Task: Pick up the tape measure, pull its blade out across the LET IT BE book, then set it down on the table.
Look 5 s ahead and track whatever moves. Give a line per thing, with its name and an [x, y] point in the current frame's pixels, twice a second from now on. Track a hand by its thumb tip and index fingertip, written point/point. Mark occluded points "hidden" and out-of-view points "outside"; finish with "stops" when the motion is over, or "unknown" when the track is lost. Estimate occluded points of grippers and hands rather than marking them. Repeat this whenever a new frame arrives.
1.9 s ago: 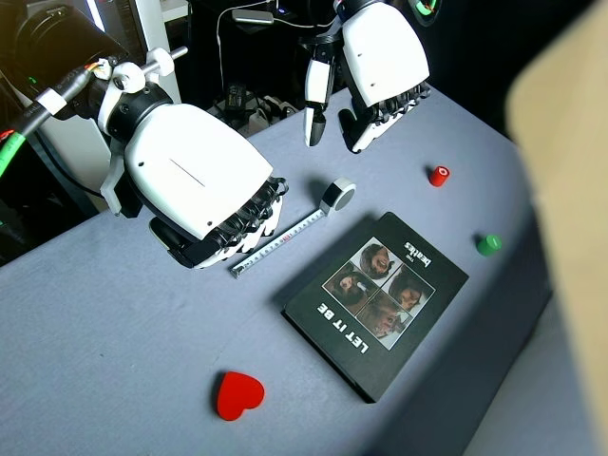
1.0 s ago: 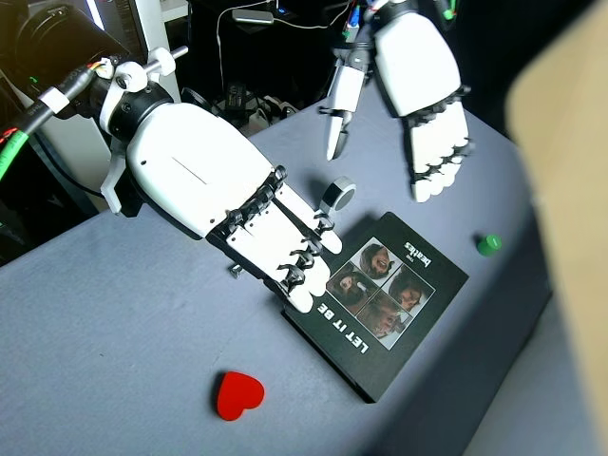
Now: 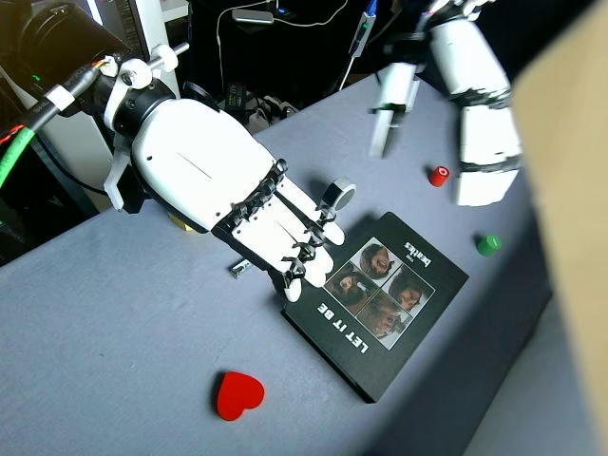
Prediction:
grey tape measure: [338, 195] [338, 195] [338, 195] [338, 195] [338, 195] [338, 195] [338, 195] [338, 195] [335, 189] [341, 181] [382, 178]
left robot hand: [268, 202]/[339, 240] [268, 202]/[338, 240] [268, 201]/[337, 239] [268, 201]/[337, 239] [268, 201]/[338, 239] [269, 200]/[338, 238] [272, 197]/[338, 233] [273, 195]/[338, 229] [273, 194]/[337, 227] [275, 190]/[338, 225] [299, 169]/[362, 201]
right robot hand: [376, 156]/[463, 202] [342, 137]/[401, 186] [315, 135]/[355, 188] [305, 149]/[339, 203] [307, 160]/[340, 214] [311, 168]/[345, 222] [314, 173]/[348, 226] [317, 177]/[344, 223] [319, 180]/[335, 210] [331, 179]/[337, 200] [365, 173]/[373, 206]

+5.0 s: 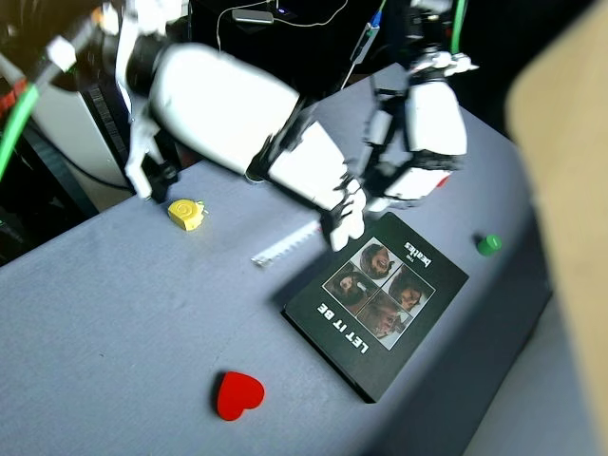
grey tape measure: [382, 178] [447, 178] [447, 175] [439, 180] [435, 184] stops
left robot hand: [299, 169]/[362, 201] [351, 189]/[448, 211] [389, 211]/[485, 237] [384, 230]/[447, 244] [375, 247]/[416, 258] [369, 257]/[407, 270] [365, 262]/[404, 276] [363, 264]/[402, 278] [361, 266]/[399, 280] [360, 266]/[392, 279] [359, 267]/[383, 278]
right robot hand: [365, 173]/[373, 206] [434, 168]/[452, 200] [433, 167]/[450, 199] [422, 173]/[439, 207] [415, 180]/[432, 216] [415, 183]/[432, 218] stops

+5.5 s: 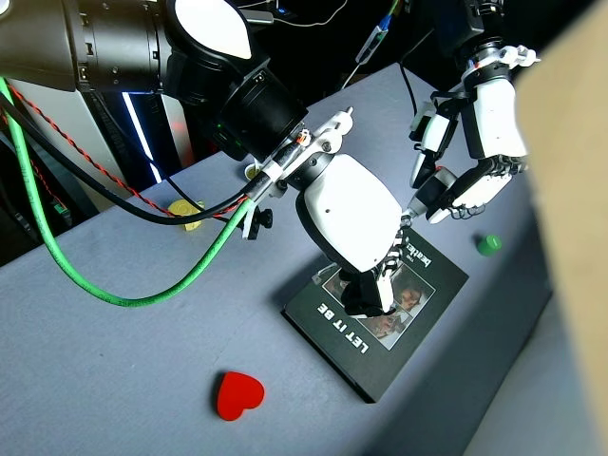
left robot hand: [357, 267]/[374, 276] [357, 267]/[375, 276] [357, 267]/[378, 277] [359, 267]/[387, 279] [360, 266]/[396, 281] [361, 266]/[402, 283] [360, 266]/[392, 280] [359, 266]/[383, 277] [356, 269]/[372, 277] [342, 281]/[358, 290] [328, 297]/[342, 306]

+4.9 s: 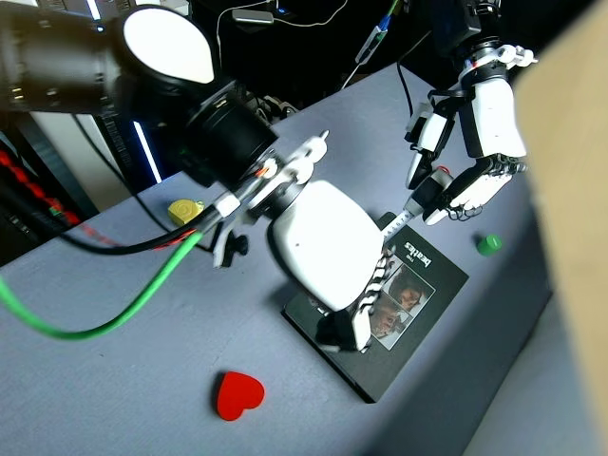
grey tape measure: [430, 189] [430, 190] [430, 190] [430, 190] [430, 191] [432, 189] [440, 189] [452, 194] [451, 201] [445, 204] [449, 206]
left robot hand: [332, 292]/[346, 300] [315, 318]/[329, 327] [302, 341]/[315, 350] [293, 358]/[306, 367] [285, 375]/[298, 384] [269, 399]/[285, 409] [281, 360]/[324, 408] [321, 265]/[400, 360] [323, 251]/[406, 331] [318, 252]/[401, 328] [316, 252]/[398, 326]
right robot hand: [410, 186]/[428, 221] [410, 187]/[429, 222] [410, 187]/[430, 222] [410, 188]/[430, 223] [410, 188]/[431, 223] [412, 186]/[432, 221] [421, 185]/[440, 219] [434, 191]/[454, 222] [433, 197]/[453, 227] [427, 199]/[447, 230] [433, 201]/[452, 231]

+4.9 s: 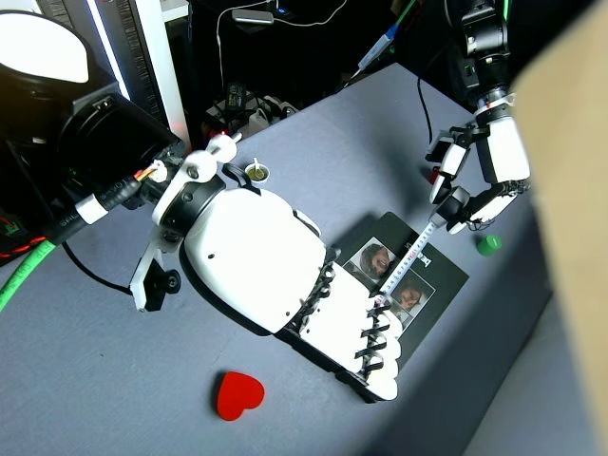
grey tape measure: [449, 206] [448, 206] [446, 205] [444, 200] [442, 172] [435, 152] [406, 159] [377, 166] [376, 168] [375, 171] [364, 177]
left robot hand: [316, 252]/[398, 326] [316, 251]/[397, 325] [315, 251]/[396, 324] [314, 250]/[395, 323] [312, 247]/[392, 319] [311, 245]/[391, 316] [310, 244]/[391, 315] [310, 243]/[392, 313] [309, 242]/[391, 312] [308, 241]/[391, 310] [306, 238]/[389, 305]
right robot hand: [433, 201]/[452, 231] [431, 201]/[450, 230] [429, 200]/[447, 229] [427, 194]/[445, 224] [426, 168]/[444, 198] [419, 149]/[436, 178] [390, 156]/[405, 183] [361, 162]/[374, 189] [361, 164]/[373, 190] [361, 166]/[373, 192] [356, 168]/[381, 200]

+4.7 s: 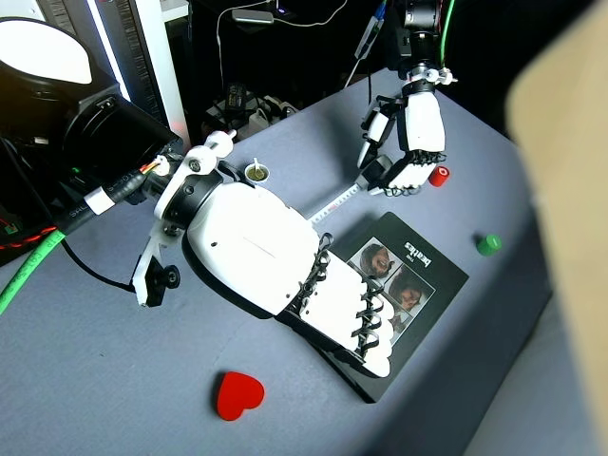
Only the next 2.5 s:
grey tape measure: [375, 171] [361, 179] stops
left robot hand: [308, 241]/[390, 310] [306, 236]/[388, 302] [301, 232]/[376, 288] [287, 226]/[325, 247] [274, 232]/[295, 236] [268, 223]/[290, 231]
right robot hand: [360, 166]/[371, 192] [359, 168]/[391, 203] [386, 166]/[426, 204] [410, 182]/[442, 214] [394, 188]/[417, 193] [376, 195]/[403, 192]

